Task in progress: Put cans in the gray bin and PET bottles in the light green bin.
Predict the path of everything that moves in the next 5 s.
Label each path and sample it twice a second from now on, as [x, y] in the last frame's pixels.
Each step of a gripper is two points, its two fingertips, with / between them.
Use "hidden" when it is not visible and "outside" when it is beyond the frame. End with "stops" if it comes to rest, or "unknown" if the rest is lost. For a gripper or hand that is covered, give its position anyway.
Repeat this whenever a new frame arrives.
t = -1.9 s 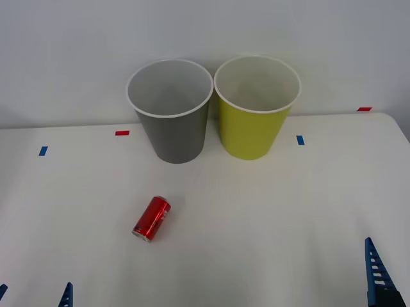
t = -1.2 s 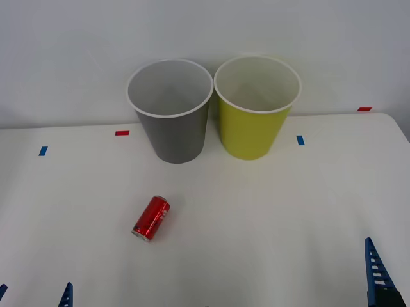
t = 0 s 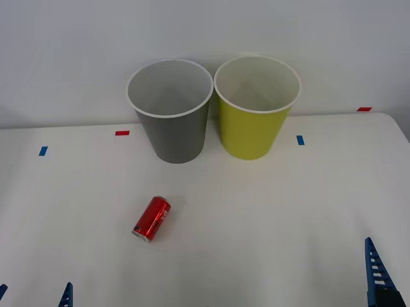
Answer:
robot's left gripper: [67, 287]/[7, 288] [67, 287]/[7, 288] [71, 287]/[13, 287] [93, 280]/[42, 268] [113, 277]/[72, 251] [127, 271]/[90, 243] [133, 256]/[98, 229] [143, 244]/[105, 221] [152, 235]/[116, 211] [157, 230]/[122, 208] [158, 226]/[121, 210]

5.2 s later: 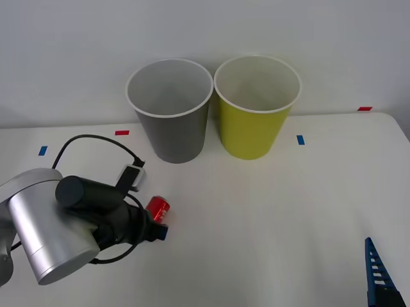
red soda can: [151, 219] [151, 219] [151, 219] [151, 219] [151, 219] [151, 219] [151, 219] [150, 220] [153, 212] [157, 189] [157, 161]
robot's left gripper: [162, 227]/[123, 214] [171, 226]/[134, 211] [170, 222]/[134, 208] [171, 221]/[136, 207] [172, 220]/[138, 205] [170, 226]/[136, 209] [162, 221]/[145, 213] [155, 220]/[154, 220] [158, 213]/[157, 213] [166, 189]/[166, 189] [165, 158]/[165, 157]

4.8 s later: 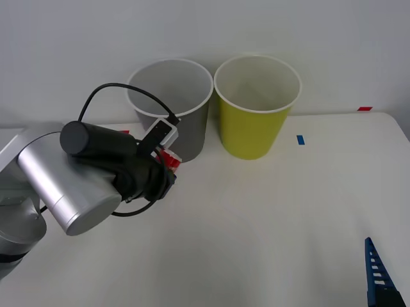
red soda can: [160, 174] [153, 142] [137, 111] [110, 85] [114, 45] [129, 17] [160, 16] [174, 24] [177, 48] [180, 91] [181, 117]
robot's left gripper: [167, 173]/[166, 172] [161, 143]/[160, 142] [147, 109]/[146, 108] [119, 83]/[118, 82] [107, 31]/[106, 30] [139, 4]/[137, 3] [173, 14]/[172, 13] [185, 21]/[184, 21] [184, 26]/[183, 26] [194, 30]/[172, 21] [201, 34]/[159, 18]

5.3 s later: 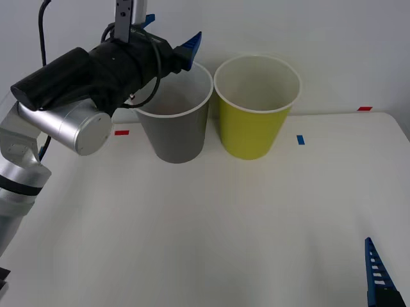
robot's left gripper: [198, 36]/[156, 20] [158, 60]/[114, 41] [121, 111]/[76, 93] [102, 154]/[56, 142] [88, 195]/[43, 185] [74, 232]/[26, 224] [61, 266]/[9, 261] [57, 277]/[3, 272] stops

